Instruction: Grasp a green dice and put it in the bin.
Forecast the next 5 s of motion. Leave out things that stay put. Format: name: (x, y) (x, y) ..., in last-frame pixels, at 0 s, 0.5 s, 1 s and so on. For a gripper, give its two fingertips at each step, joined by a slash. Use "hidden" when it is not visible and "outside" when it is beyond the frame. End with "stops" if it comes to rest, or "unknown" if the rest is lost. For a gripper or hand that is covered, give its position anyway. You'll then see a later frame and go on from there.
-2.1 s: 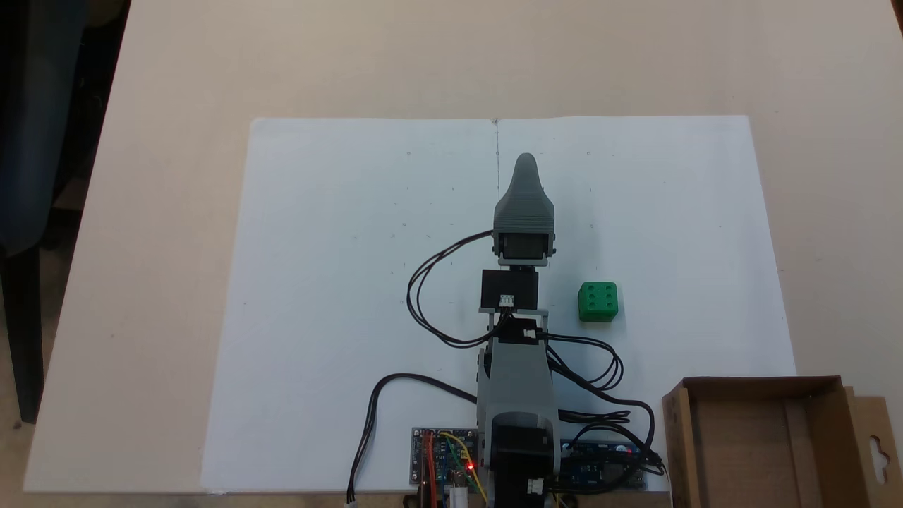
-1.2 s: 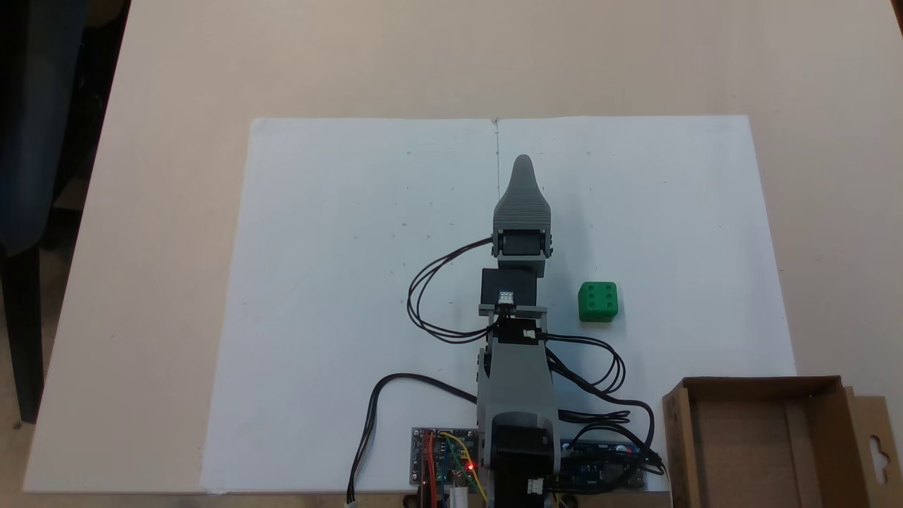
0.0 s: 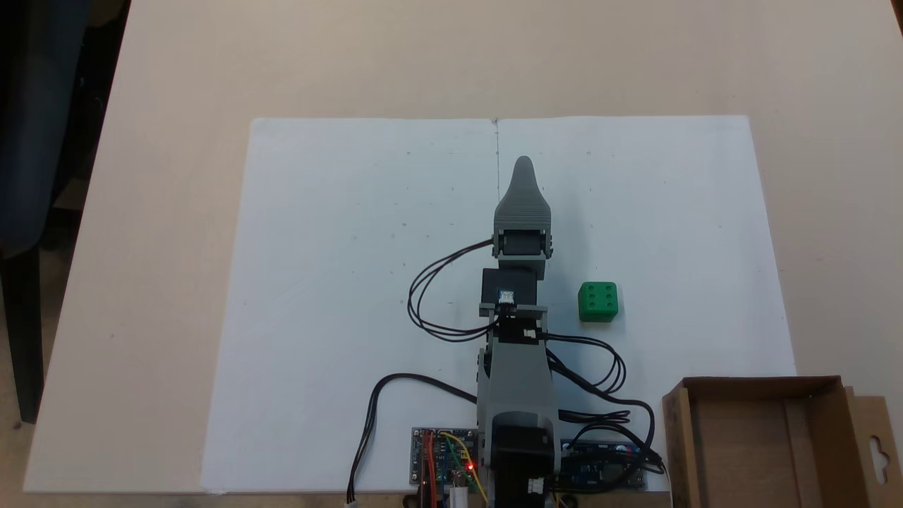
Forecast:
grey robot gripper: (523, 158)/(522, 169) (538, 143)/(536, 155) (554, 184)/(551, 190) (568, 248)/(562, 243) (582, 308)/(574, 293) (589, 310)/(587, 287) (593, 313)/(595, 284) (597, 315)/(603, 280) stops

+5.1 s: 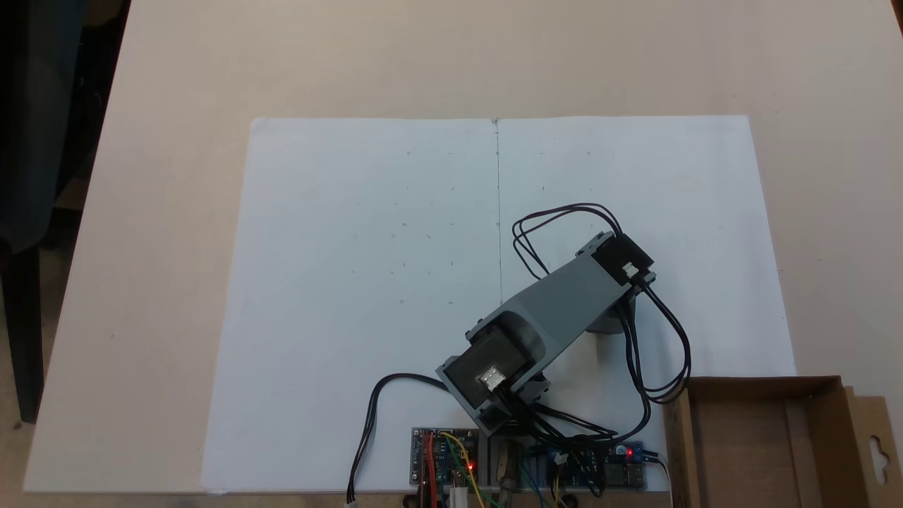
grey robot gripper: (598, 322)/(598, 284) (598, 323)/(598, 286) (598, 324)/(598, 289) (598, 323)/(598, 289) (598, 320)/(597, 288) (608, 304)/(605, 274) (682, 268)/(669, 243) (763, 319)/(751, 295) (801, 395)/(790, 373) (816, 439)/(776, 415) (873, 380)/(812, 372)

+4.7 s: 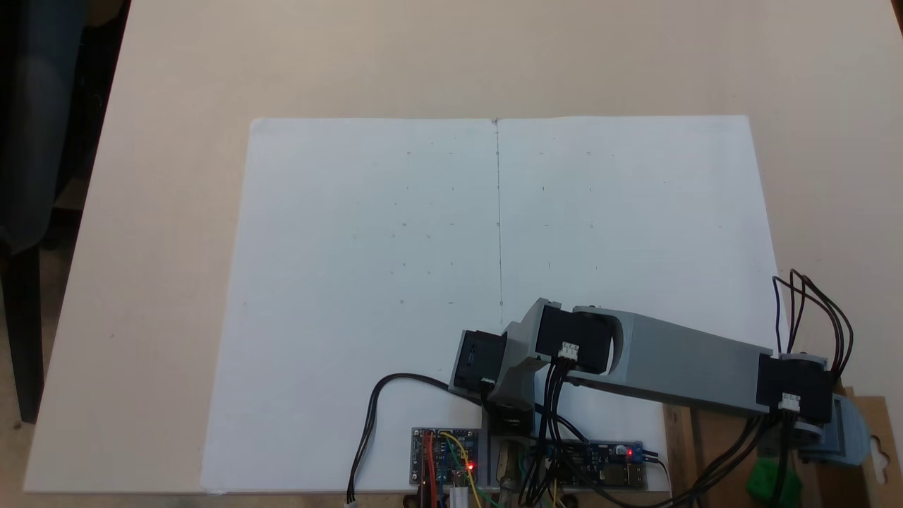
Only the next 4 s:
grey robot gripper: (831, 447)/(775, 421) (902, 336)/(837, 340) (792, 153)/(753, 187) (584, 98)/(576, 128) (524, 145)/(523, 161) (522, 157)/(521, 171) (520, 170)/(518, 180) (520, 164)/(519, 174) (522, 154)/(521, 165)

